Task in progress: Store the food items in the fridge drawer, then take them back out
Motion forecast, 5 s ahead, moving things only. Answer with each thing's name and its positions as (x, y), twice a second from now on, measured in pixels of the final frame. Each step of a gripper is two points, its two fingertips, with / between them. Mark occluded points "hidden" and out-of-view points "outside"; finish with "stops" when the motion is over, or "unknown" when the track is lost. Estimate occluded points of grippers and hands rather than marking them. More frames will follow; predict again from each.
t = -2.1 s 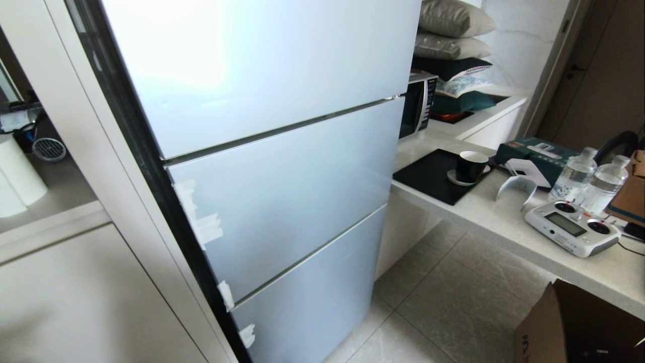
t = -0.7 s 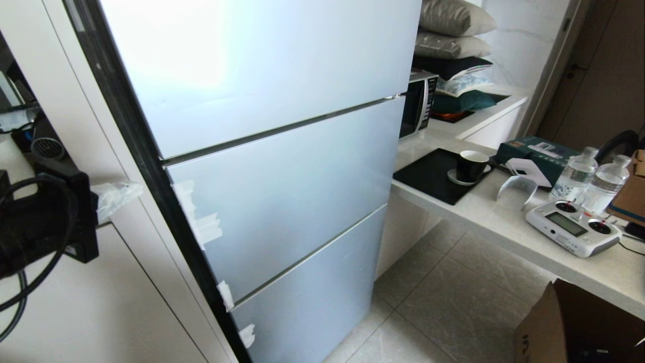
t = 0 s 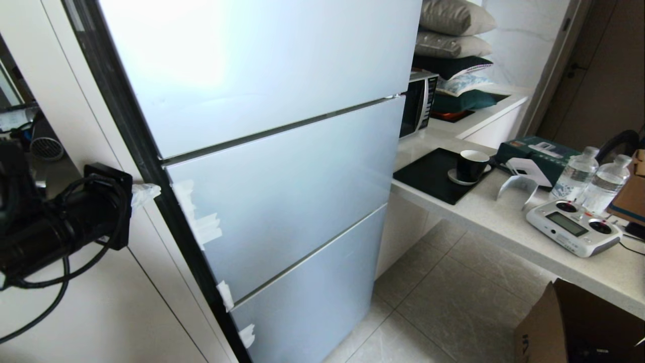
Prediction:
silver fridge door: (296, 190) (296, 190) (296, 190) (297, 191) (299, 195) (302, 200) (313, 210) (364, 225) (472, 232) (499, 206) (509, 192)
left gripper: (159, 188)/(158, 193) (170, 188)/(169, 193) (174, 191)/(173, 196) (180, 194)/(179, 199) (187, 198)/(186, 203) (196, 212)/(195, 218) (221, 245)/(221, 253) (232, 301)/(233, 308) (182, 294)/(184, 302) (58, 302)/(62, 309) outside

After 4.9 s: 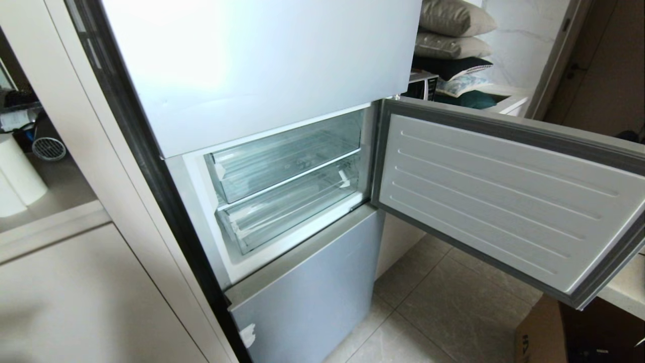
silver fridge door: (509, 192) (507, 196) (506, 200) (535, 213) (574, 226) (629, 238) (642, 240) stops
clear plastic fridge drawer: (291, 201) (291, 201) (291, 201) (327, 199) (375, 200) (443, 207) (459, 209) stops

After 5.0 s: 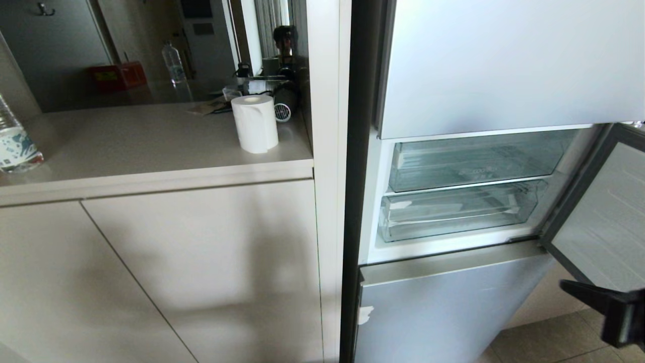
clear plastic fridge drawer: (460, 209) (460, 209) (460, 209) (460, 209) (460, 209) (460, 209) (460, 209) (460, 209) (460, 209) (465, 213) (470, 218)
right gripper: (560, 285)/(563, 281) (450, 259)/(454, 255) (409, 239)/(432, 233) (392, 230)/(421, 223) (384, 224)/(416, 216) (382, 220)/(415, 212) (381, 216)/(414, 209) (384, 214)/(408, 208) (385, 213)/(391, 211) (390, 223)/(396, 221) (394, 238)/(402, 235)

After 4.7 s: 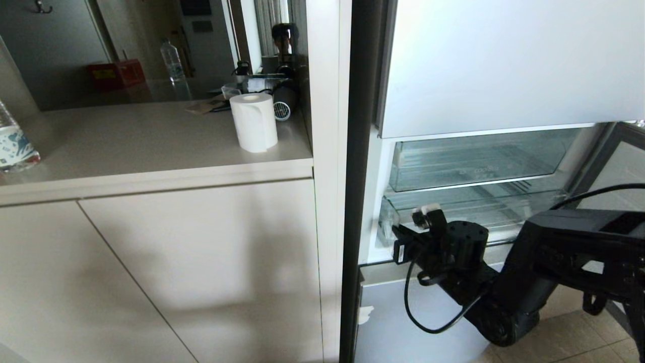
clear plastic fridge drawer: (467, 215) (472, 221) (478, 227) (479, 228) (479, 228) (479, 228) (480, 230) (485, 237) (490, 246) (496, 253) (499, 257)
right gripper: (393, 228)/(398, 226) (395, 247)/(405, 242) (397, 267)/(412, 259) (407, 270)/(438, 259) (446, 235)/(491, 228) (461, 210)/(474, 208) (459, 219)/(463, 216) (468, 233)/(471, 230) (481, 246)/(484, 243) (490, 257)/(493, 254) (496, 264)/(499, 260)

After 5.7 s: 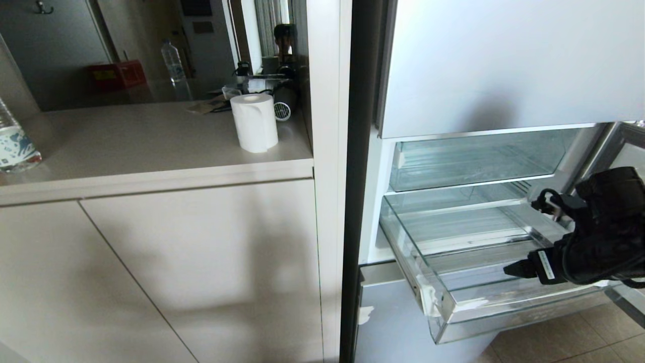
silver fridge door: (644, 232) (644, 232) (644, 232) (644, 232) (644, 232) (642, 231) (594, 216) (550, 204) (525, 198) (515, 196) (515, 196)
clear plastic fridge drawer: (503, 261) (503, 261) (503, 261) (503, 261) (503, 261) (500, 259) (434, 246) (377, 239) (347, 238) (335, 238) (335, 238)
right gripper: (504, 271)/(507, 267) (552, 262)/(555, 258) (601, 254)/(604, 250) outside outside outside outside outside outside outside outside

